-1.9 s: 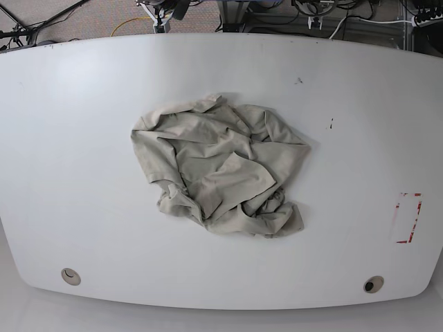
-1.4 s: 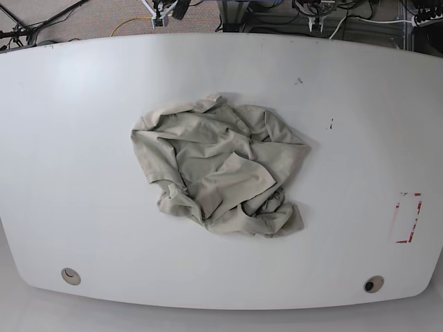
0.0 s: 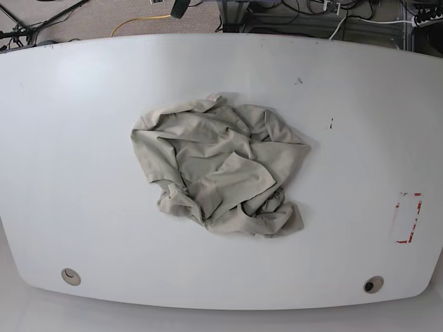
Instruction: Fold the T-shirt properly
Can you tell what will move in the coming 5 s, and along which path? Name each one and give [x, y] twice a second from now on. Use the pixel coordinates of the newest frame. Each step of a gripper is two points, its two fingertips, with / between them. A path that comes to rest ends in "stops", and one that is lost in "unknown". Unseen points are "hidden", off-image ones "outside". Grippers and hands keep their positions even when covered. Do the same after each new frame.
robot's left gripper: [336, 2]/outside [345, 0]/outside [349, 22]/[328, 18] [350, 72]/[323, 68] [343, 97]/[310, 92] [345, 98]/[312, 93] [344, 98]/[312, 93] [344, 98]/[312, 93] [344, 99]/[312, 93] [341, 105]/[308, 101] [329, 135]/[298, 135]
robot's right gripper: outside outside [151, 26]/[149, 26] [151, 78]/[146, 79] [153, 135]/[133, 138] [153, 179]/[134, 183] [149, 182]/[132, 185] [157, 169]/[141, 173] [168, 169]/[152, 173] [161, 168]/[160, 168] [149, 170]/[148, 170]

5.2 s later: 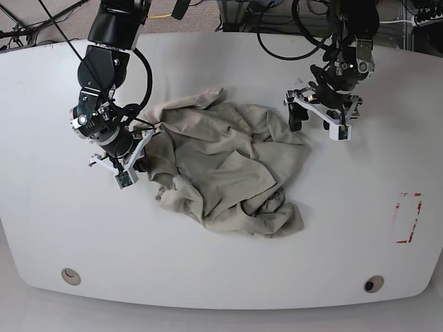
beige T-shirt: [221, 164] [220, 163] [215, 162] [209, 166] [220, 191] [241, 228] [253, 266] [239, 262] [230, 219] [221, 176] [238, 149]
robot's left gripper: [326, 134]/[297, 135] [298, 143]/[270, 139] [275, 143]/[274, 143] [292, 154]/[291, 154] [349, 187]/[348, 186] [369, 245]/[368, 244] [398, 310]/[397, 309] [403, 320]/[401, 319] [367, 231]/[366, 231] [349, 153]/[348, 152] [360, 96]/[359, 95]
robot's right gripper: [146, 170]/[145, 171] [139, 176]/[137, 177] [132, 177]/[130, 178] [105, 199]/[104, 200] [83, 243]/[81, 243] [75, 285]/[74, 285] outside [44, 327]/[42, 328] [55, 233]/[54, 234] [70, 159]/[69, 159] [88, 116]/[87, 116]

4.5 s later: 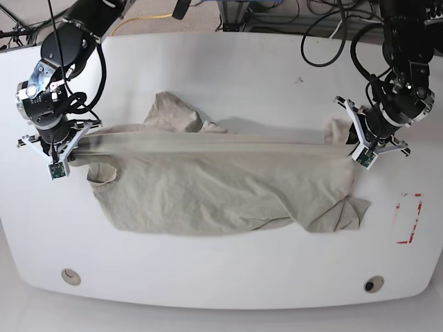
beige T-shirt: [221, 176] [238, 149] [244, 137] [244, 135] [242, 162] [245, 206] [297, 236] [374, 236] [400, 225] [339, 243] [293, 222]
robot's left gripper: [349, 153]/[348, 152] [360, 96]/[359, 95] [360, 79]/[359, 79] [365, 82]/[365, 82] [377, 164]/[376, 164] [400, 242]/[398, 242] [442, 314]/[441, 314] outside [430, 331]/[428, 330] outside outside
robot's right gripper: [70, 159]/[69, 159] [88, 116]/[87, 116] [98, 88]/[97, 89] [99, 88]/[98, 88] [85, 152]/[84, 152] [67, 226]/[66, 227] [30, 306]/[29, 306] outside [23, 269]/[22, 269] [29, 237]/[29, 237] [45, 233]/[45, 233]

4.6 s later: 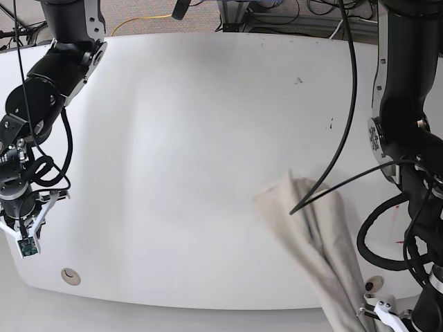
beige T-shirt: [320, 249] [286, 215] [267, 192] [267, 187] [268, 186] [268, 186] [267, 186] [253, 169] [237, 161] [242, 231] [237, 257]
robot's left gripper: outside outside [393, 202]/[392, 202] [395, 151]/[394, 151] [398, 136]/[397, 135] [398, 136]/[397, 135] [398, 136]/[397, 135] [398, 144]/[397, 144] [406, 198]/[405, 198] [403, 257]/[401, 257] [430, 319]/[429, 319]
robot's right gripper: [32, 237]/[32, 237] [48, 228]/[48, 228] [95, 196]/[87, 198] [145, 173]/[114, 180] [174, 190]/[149, 193] [186, 193]/[163, 193] [176, 188]/[174, 188] [152, 178]/[151, 179] [84, 202]/[83, 202] [47, 264]/[46, 264] [19, 322]/[18, 322]

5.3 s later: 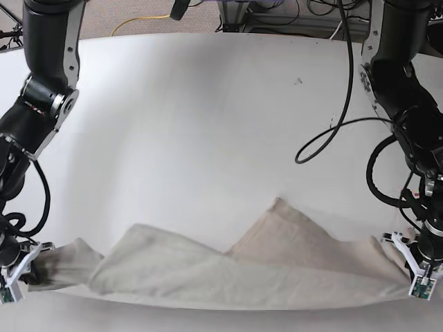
beige T-shirt: [235, 268] [221, 205] [228, 142] [234, 135] [235, 133] [235, 131] stops
robot's left gripper: [422, 298]/[421, 297] [393, 222]/[391, 221] [389, 152]/[388, 151] [388, 129]/[387, 128] [388, 123]/[387, 122] [387, 118]/[386, 118] [389, 119]/[385, 116] [397, 127]/[378, 114] [372, 121]/[356, 103] [383, 176]/[362, 162] [372, 201]/[352, 195]
robot's right gripper: [30, 286]/[30, 286] [52, 183]/[51, 183] [68, 116]/[67, 116] [76, 104]/[75, 104] [76, 102]/[76, 102] [77, 99]/[76, 99] [77, 99]/[76, 99] [77, 99]/[76, 99] [81, 99]/[80, 99] [86, 101]/[85, 101] [85, 104]/[84, 104]

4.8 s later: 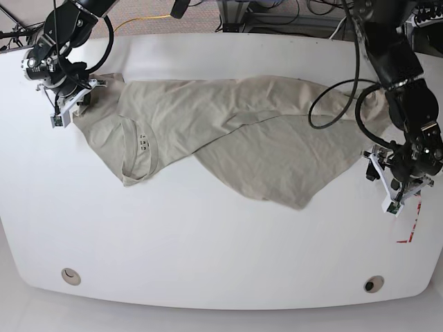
beige T-shirt: [233, 129] [233, 129] [233, 129] [234, 133] [239, 142] [243, 151] [253, 174] [267, 250] [244, 254] [251, 206] [261, 248]
robot's left gripper: [390, 193]/[369, 185] [348, 207]/[330, 202] [318, 206]/[301, 203] [299, 207]/[283, 203] [295, 196]/[294, 196] [311, 202]/[310, 202] [352, 235]/[351, 234] [405, 307]/[403, 307] [419, 296]/[417, 296] [404, 258]/[403, 258] [412, 312]/[411, 311]
robot's right gripper: [85, 104]/[84, 104] [85, 105]/[85, 105] [84, 106]/[84, 106] [84, 109]/[83, 109] [84, 113]/[83, 113] [79, 123]/[78, 123] [74, 175]/[73, 175] [55, 250]/[54, 250] [47, 241]/[46, 241] [68, 212]/[67, 213] [52, 253]/[51, 253]

